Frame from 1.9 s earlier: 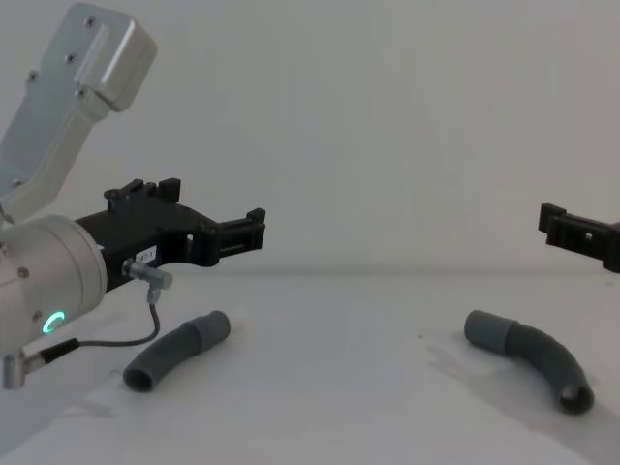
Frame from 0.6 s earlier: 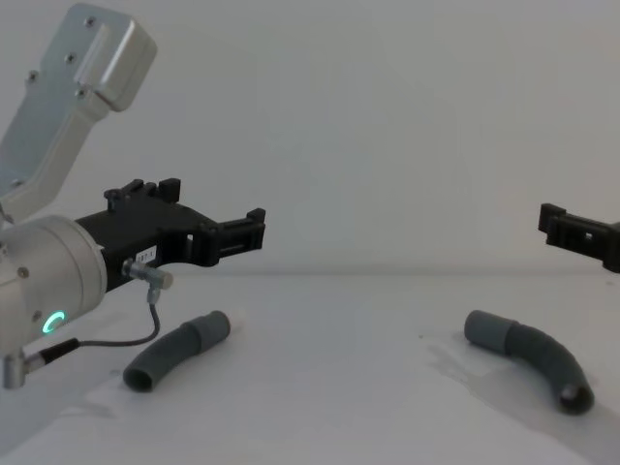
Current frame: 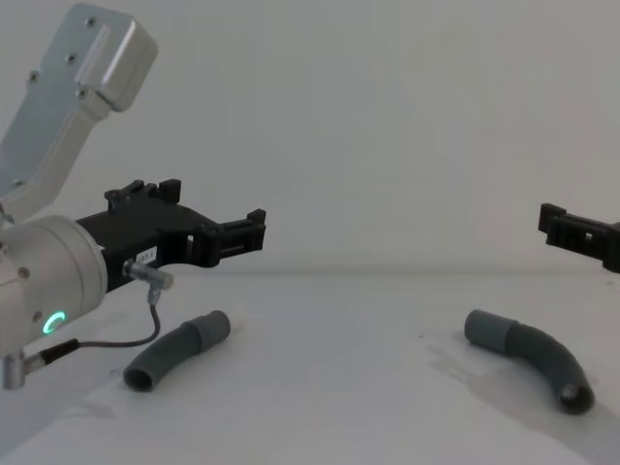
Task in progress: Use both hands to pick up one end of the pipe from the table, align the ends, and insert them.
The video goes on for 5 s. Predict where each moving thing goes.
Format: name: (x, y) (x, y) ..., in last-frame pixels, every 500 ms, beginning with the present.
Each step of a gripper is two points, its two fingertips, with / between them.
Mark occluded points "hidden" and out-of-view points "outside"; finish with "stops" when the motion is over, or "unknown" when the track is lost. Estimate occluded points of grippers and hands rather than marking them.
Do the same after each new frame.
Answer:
robot's left gripper: (178, 187)/(259, 220) (166, 226)/(247, 260) (119, 278)/(201, 310) (113, 288)/(191, 318) (116, 289)/(192, 318) (131, 296)/(205, 326) (148, 308)/(220, 337) (163, 318)/(233, 345) (174, 322)/(237, 345) (186, 327)/(219, 339) (188, 328)/(213, 337)

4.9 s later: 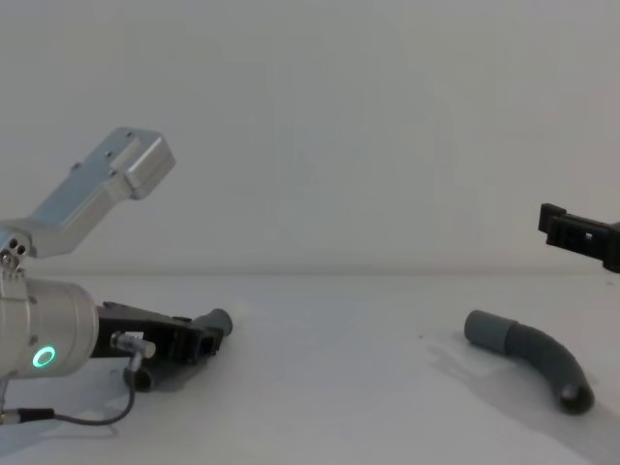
robot's right gripper: (543, 211)/outside (542, 211)/outside (509, 248)/(589, 223) (509, 276)/(587, 256) (515, 305)/(594, 295) (506, 323)/(585, 315) (496, 335)/(574, 323) (489, 346)/(566, 331) (490, 356)/(556, 340) (506, 355)/(539, 346) (516, 353)/(531, 349)

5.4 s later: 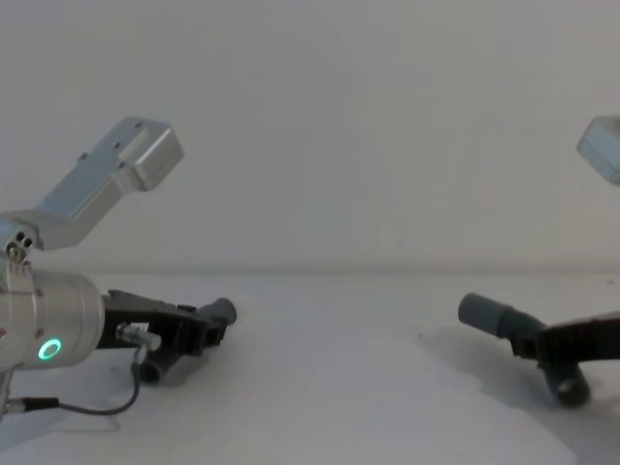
gray pipe with white connector: (189, 334) (203, 275) (225, 225) (238, 211) (236, 218) (233, 227) (244, 250) (246, 280) (246, 279) (246, 277) (248, 282)
gray pipe with socket: (531, 340) (541, 282) (556, 240) (563, 229) (562, 239) (547, 268) (532, 275) (526, 279) (521, 284) (515, 288) (511, 290)
robot's left gripper: (193, 314)/(218, 324) (206, 256)/(231, 270) (240, 202)/(263, 220) (264, 188)/(283, 209) (261, 199)/(275, 222) (261, 203)/(275, 228) (273, 233)/(286, 258) (275, 261)/(286, 287) (277, 251)/(288, 277) (276, 255)/(286, 282) (278, 261)/(287, 288)
robot's right gripper: (513, 339)/(528, 335) (519, 278)/(533, 272) (539, 238)/(551, 229) (551, 230)/(559, 216) (559, 254)/(561, 236) (542, 283)/(542, 262) (525, 287)/(525, 266) (518, 291)/(518, 270) (513, 299)/(513, 279) (504, 297)/(506, 278) (499, 297)/(500, 279)

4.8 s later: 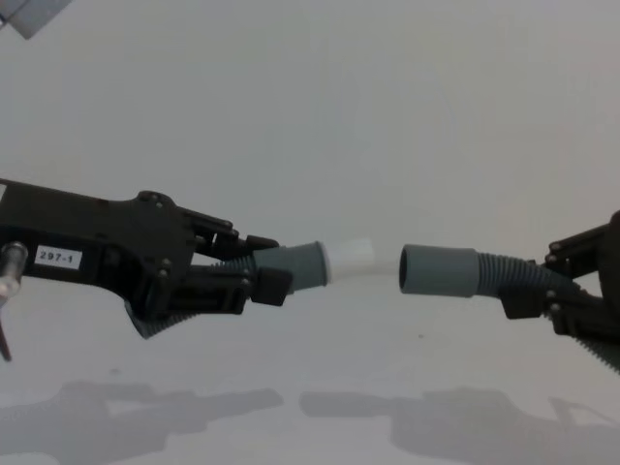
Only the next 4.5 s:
gray pipe with white connector: (246, 279) (253, 287) (260, 288) (263, 289) (267, 289) (270, 290) (272, 293) (275, 291) (278, 288) (278, 287)
gray pipe with socket: (511, 290) (510, 291) (511, 292) (510, 292) (509, 292) (507, 292) (506, 290) (505, 286) (503, 283) (500, 283)
robot's left gripper: (277, 259)/(286, 285) (284, 267)/(293, 294) (290, 268)/(299, 295) (291, 271)/(300, 298) (296, 271)/(304, 298) (298, 271)/(306, 297) (301, 273)/(308, 300) (305, 277)/(313, 303) (308, 270)/(315, 296) (308, 269)/(314, 295)
robot's right gripper: (500, 296)/(502, 278) (498, 296)/(500, 279) (499, 297)/(501, 279) (499, 298)/(501, 280) (498, 296)/(500, 278) (496, 298)/(498, 281) (494, 296)/(495, 278) (493, 291)/(494, 273) (490, 291)/(491, 272) (487, 292)/(488, 273)

